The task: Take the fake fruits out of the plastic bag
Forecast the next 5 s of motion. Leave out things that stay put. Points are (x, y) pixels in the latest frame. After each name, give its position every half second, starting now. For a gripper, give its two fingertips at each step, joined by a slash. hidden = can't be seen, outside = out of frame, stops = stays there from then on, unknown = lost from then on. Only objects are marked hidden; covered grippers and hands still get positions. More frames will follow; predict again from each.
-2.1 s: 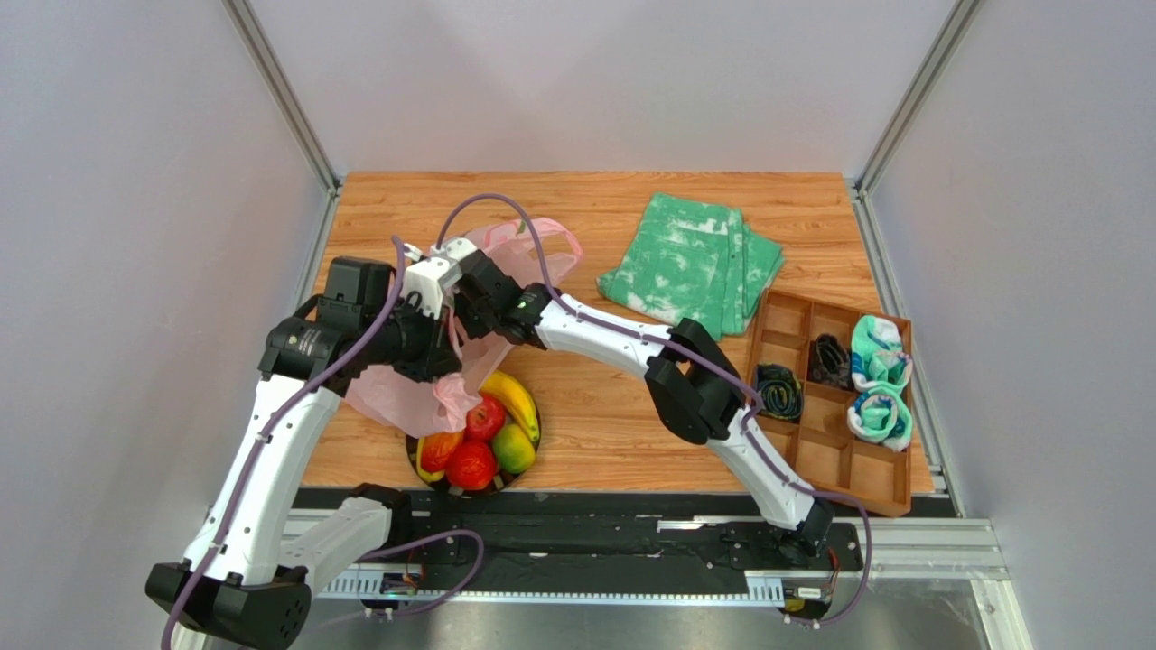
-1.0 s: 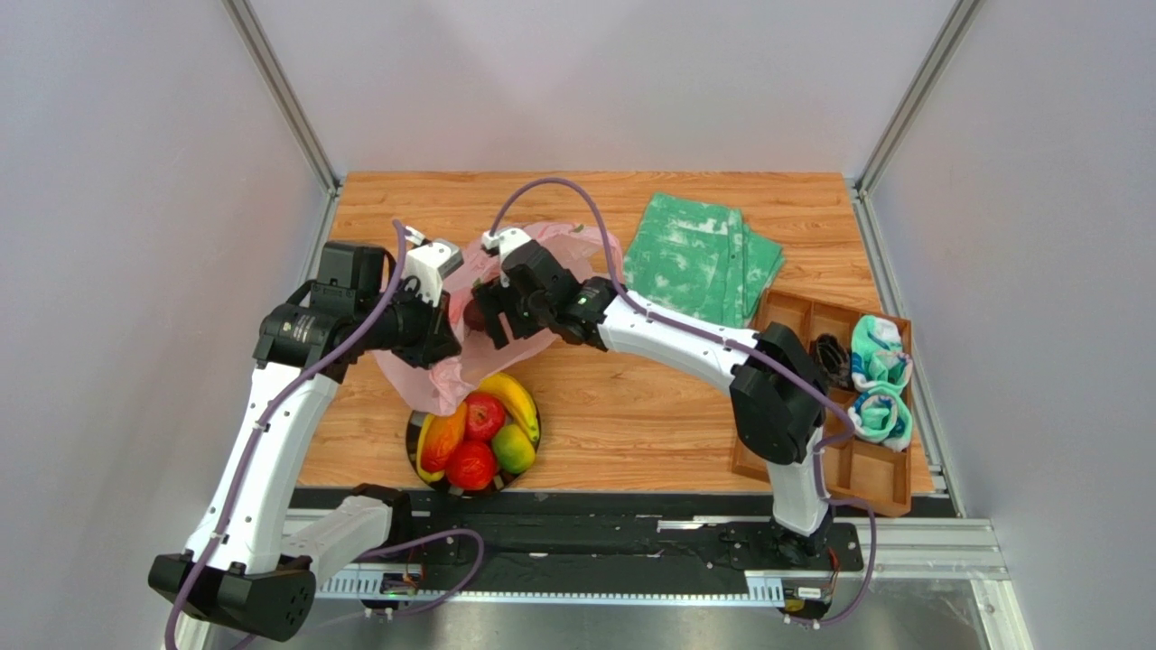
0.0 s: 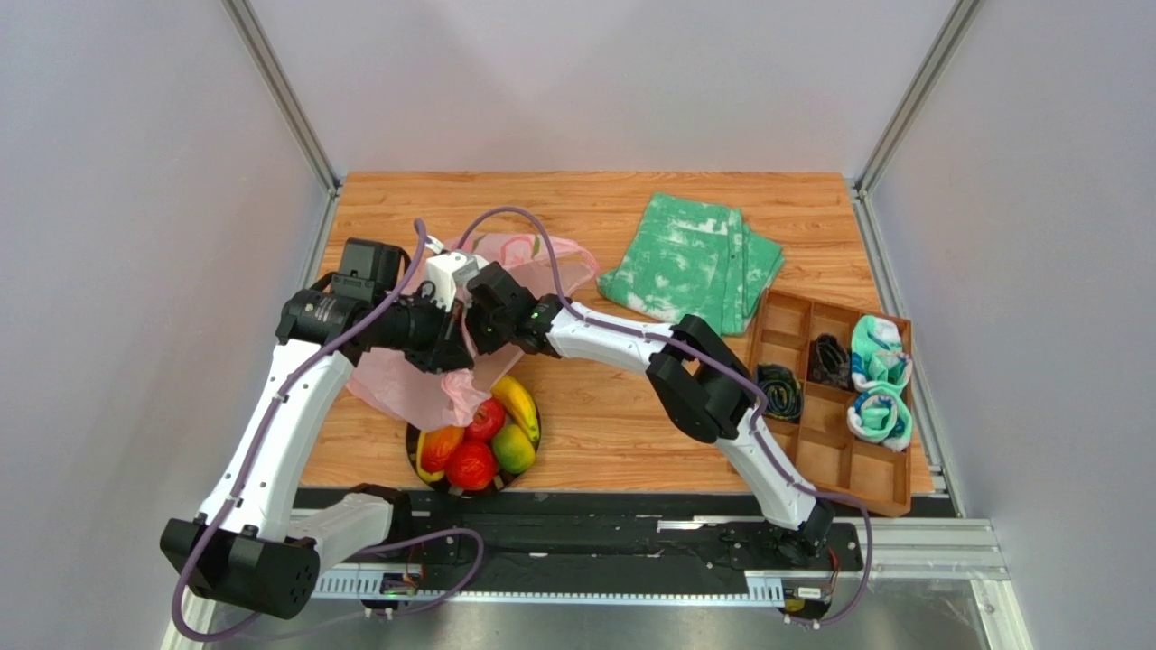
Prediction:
pink plastic bag: (462, 330) (429, 346) (423, 340) (433, 315) (454, 324) (460, 332) (438, 350) (429, 355) (436, 337) (445, 306) (451, 306)
robot's left gripper: (474, 364)/(474, 364) (478, 363)/(478, 363) (453, 344)/(453, 344) (449, 319)/(449, 319) (445, 327)/(445, 327) (451, 355)/(451, 355) (463, 362)/(463, 362) (461, 363)/(461, 363) (452, 352)/(452, 352) (464, 295)/(464, 295) (461, 302)/(461, 302)
robot's right gripper: (453, 351)/(488, 329) (427, 344)/(447, 332) (478, 315)/(481, 314) (510, 290)/(515, 286) (483, 321)/(500, 307) (457, 356)/(489, 335) (437, 338)/(478, 316) (454, 341)/(458, 338) (531, 256)/(534, 254) (558, 261)/(588, 242) (571, 235)/(603, 215)

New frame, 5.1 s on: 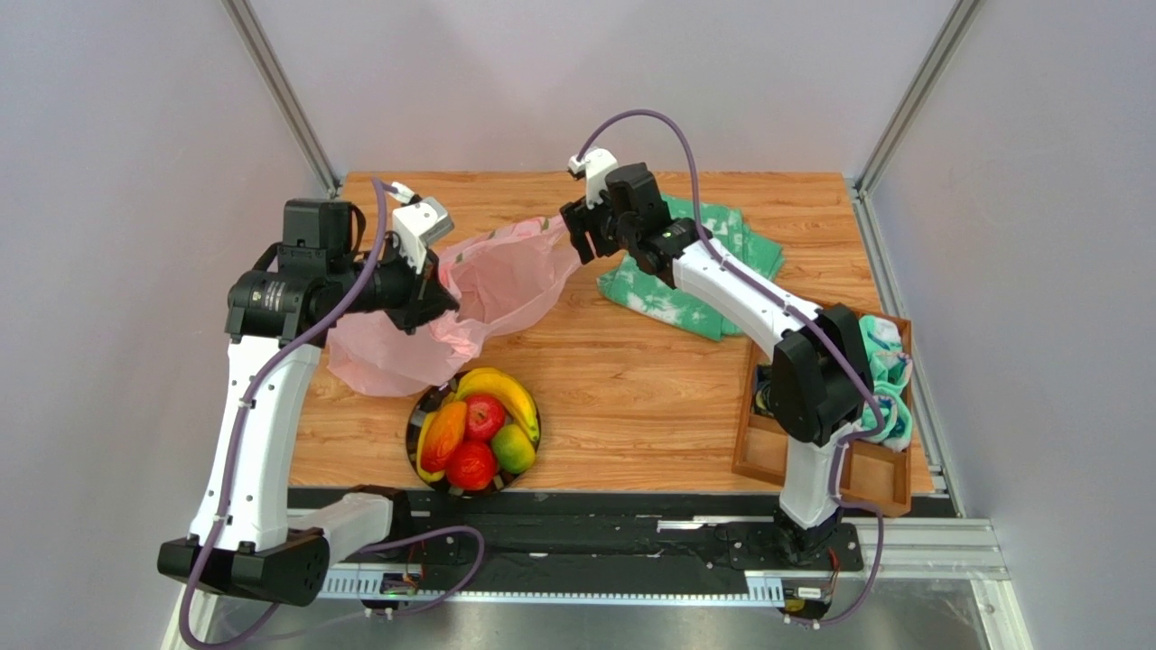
pink plastic bag: (452, 307) (462, 308) (469, 314) (489, 259) (543, 250) (593, 298) (603, 289) (551, 306) (485, 340) (500, 328) (498, 320)
robot's left gripper: (459, 305)/(459, 305) (457, 311)/(457, 311) (455, 313)/(455, 313) (468, 222)/(468, 222) (515, 279)/(515, 279) (547, 346)/(547, 346) (562, 308)/(562, 308) (564, 319)/(564, 319) (544, 322)/(544, 322) (569, 254)/(569, 254) (591, 218)/(591, 218)
robot's right gripper: (577, 239)/(607, 221) (582, 255)/(607, 231) (588, 275)/(608, 253) (582, 184)/(582, 183) (687, 261)/(687, 260) (675, 334)/(721, 298) (625, 326)/(657, 306) (586, 301)/(620, 295) (540, 292)/(570, 285) (508, 299)/(538, 288) (491, 322)/(526, 309)

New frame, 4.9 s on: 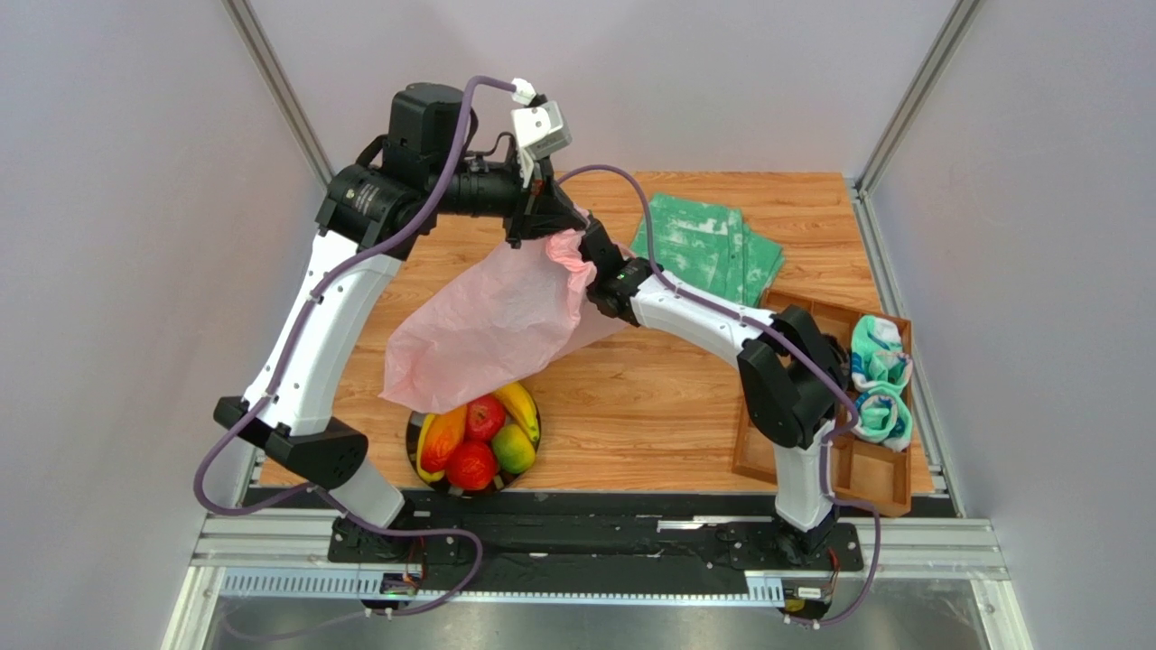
pink plastic bag: (499, 323) (491, 295) (491, 271) (486, 276) (502, 280) (510, 281) (538, 264) (553, 307) (551, 309) stops
robot's left gripper: (589, 224)/(589, 224) (597, 190)/(597, 190) (611, 154)/(611, 154) (618, 148)/(618, 148) (639, 151)/(639, 151) (641, 149)/(641, 149) (629, 144)/(629, 144) (608, 231)/(609, 232) (595, 226)/(596, 226) (597, 232)/(599, 232) (576, 235)/(577, 236)
robot's right gripper: (491, 320)/(525, 306) (476, 327)/(505, 321) (477, 312)/(501, 309) (446, 336)/(464, 328) (457, 358)/(467, 349) (460, 359)/(463, 355) (553, 317)/(553, 317) (592, 330)/(593, 329) (574, 354)/(602, 343) (567, 355)/(588, 345) (574, 349)/(592, 336)

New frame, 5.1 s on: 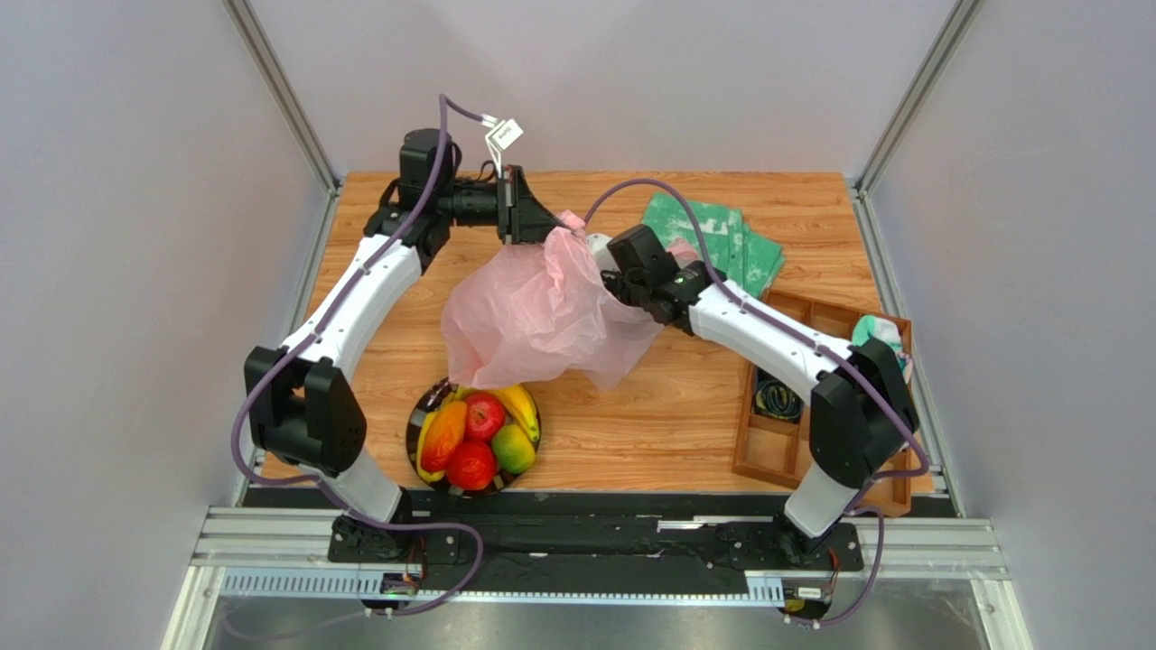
pink plastic bag: (546, 312) (610, 302) (602, 287) (614, 258) (596, 277) (615, 338) (636, 370) (640, 374) (643, 381) stops
dark maroon round fruit: hidden hidden hidden (674, 182) (650, 236) (669, 320) (686, 345) (681, 348) (677, 349) (659, 374) (670, 374)
robot's left gripper: (572, 234)/(572, 234) (540, 266)/(540, 266) (516, 289)/(516, 289) (495, 260)/(495, 260) (503, 243)/(503, 243) (529, 309)/(529, 309) (538, 317)/(546, 327) (633, 327)/(645, 349) (622, 395)/(635, 404) stops
robot's right gripper: (580, 344)/(598, 331) (629, 290)/(649, 281) (617, 260)/(632, 254) (656, 199)/(669, 197) (650, 231)/(667, 229) (658, 347)/(679, 343) (674, 377)/(696, 371) (671, 363)/(693, 358) (670, 360)/(690, 358) (665, 373)/(699, 365) (676, 357)/(696, 347)

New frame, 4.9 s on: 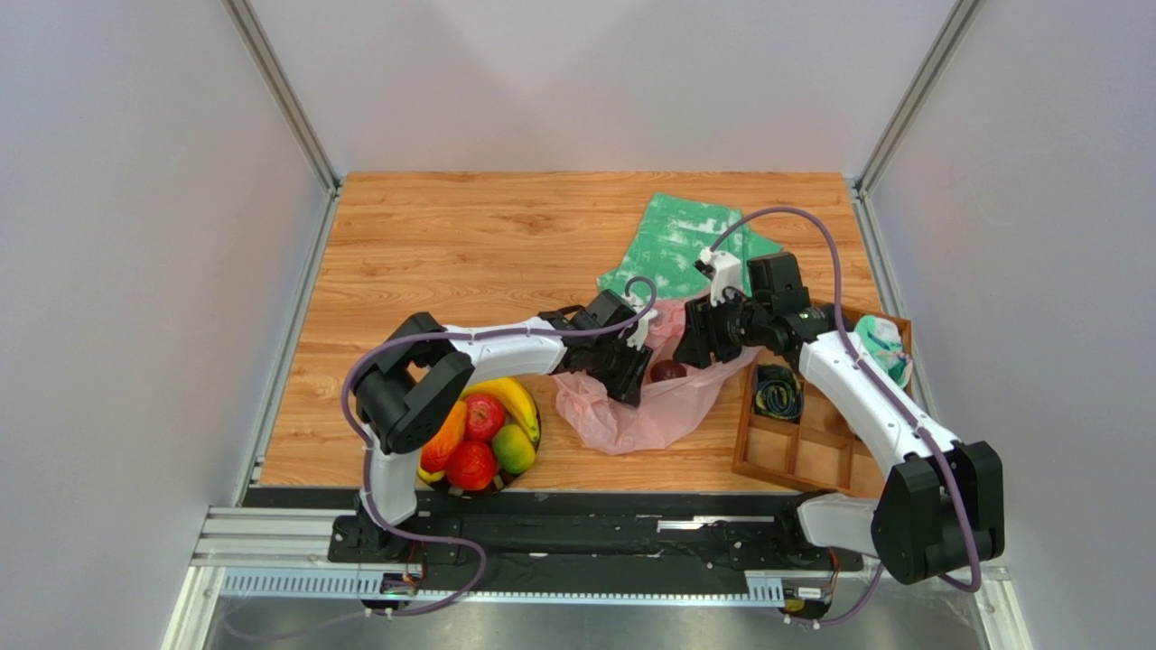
pink plastic bag: (647, 385) (653, 385) (651, 384) (650, 385) (645, 383) (641, 384) (639, 384) (637, 378) (631, 352) (618, 298) (563, 293)
dark maroon round fruit: (667, 376) (679, 369) (678, 368) (678, 364) (673, 362) (666, 360) (661, 359) hidden (643, 334) (617, 271) (629, 305)
robot's left gripper: (625, 397)/(639, 405) (638, 401)/(642, 404) (641, 402)/(641, 402) (641, 401)/(641, 401) (642, 403)/(642, 403) (645, 394)/(645, 394) (641, 401)/(641, 401) (636, 395)/(636, 395) (623, 374)/(623, 374) (617, 314)/(617, 314) (576, 266)/(576, 266)
robot's right gripper: (674, 357)/(694, 347) (685, 373)/(723, 347) (688, 372)/(722, 349) (706, 369)/(742, 338) (684, 371)/(696, 358) (670, 372)/(693, 348) (650, 367)/(681, 346) (650, 362)/(668, 349) (633, 351)/(646, 334) (597, 267)/(615, 252) (616, 327)/(628, 299)

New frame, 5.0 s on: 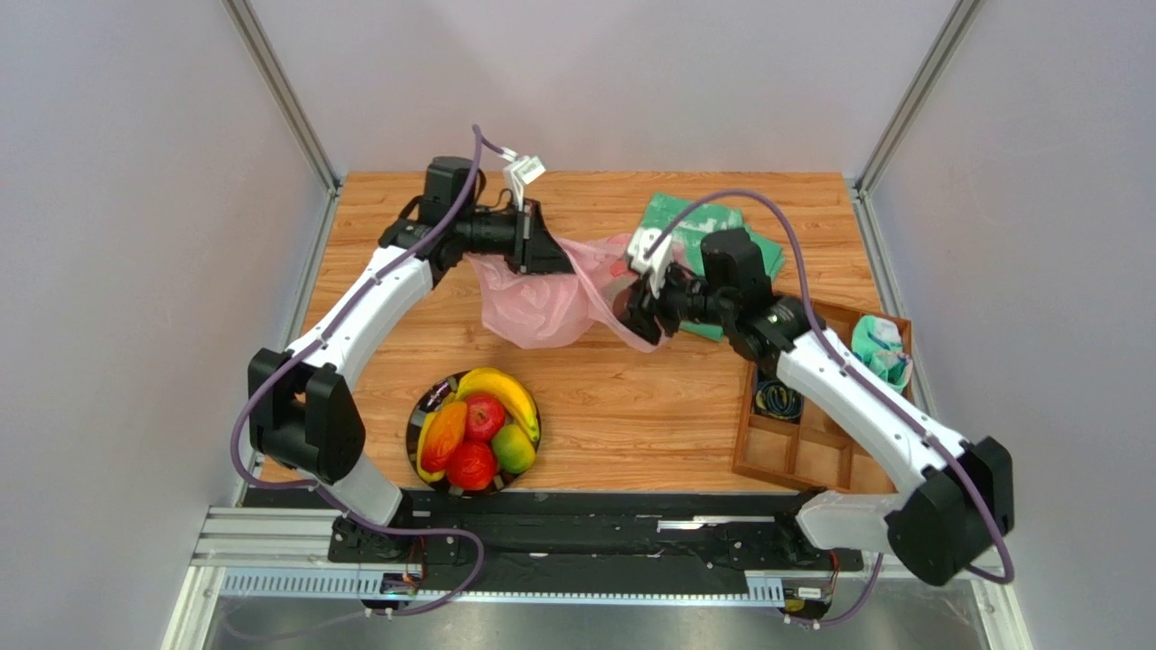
pink plastic bag: (564, 292) (553, 303) (560, 326) (528, 330) (531, 330) (536, 330) (540, 330) (543, 335) (547, 311) (532, 270) (496, 253)
dark maroon round fruit: (629, 305) hidden hidden (620, 329) (620, 330) (615, 327) (613, 325) (615, 311) (589, 341) (574, 311) (546, 341)
robot's left gripper: (579, 269)/(579, 269) (589, 278)/(589, 278) (541, 256)/(554, 280) (546, 217)/(562, 245) (570, 266)/(578, 295) (590, 270)/(596, 287) (602, 269)/(602, 269) (577, 261)/(577, 261) (588, 229)/(588, 229) (550, 192)/(550, 192) (494, 186)/(523, 192)
robot's right gripper: (614, 319)/(626, 292) (612, 345)/(617, 315) (626, 352)/(635, 326) (614, 346)/(617, 316) (612, 352)/(615, 323) (606, 345)/(610, 316) (605, 349)/(610, 321) (609, 331)/(617, 306) (588, 372)/(588, 344) (567, 327)/(570, 295) (547, 358)/(548, 326)

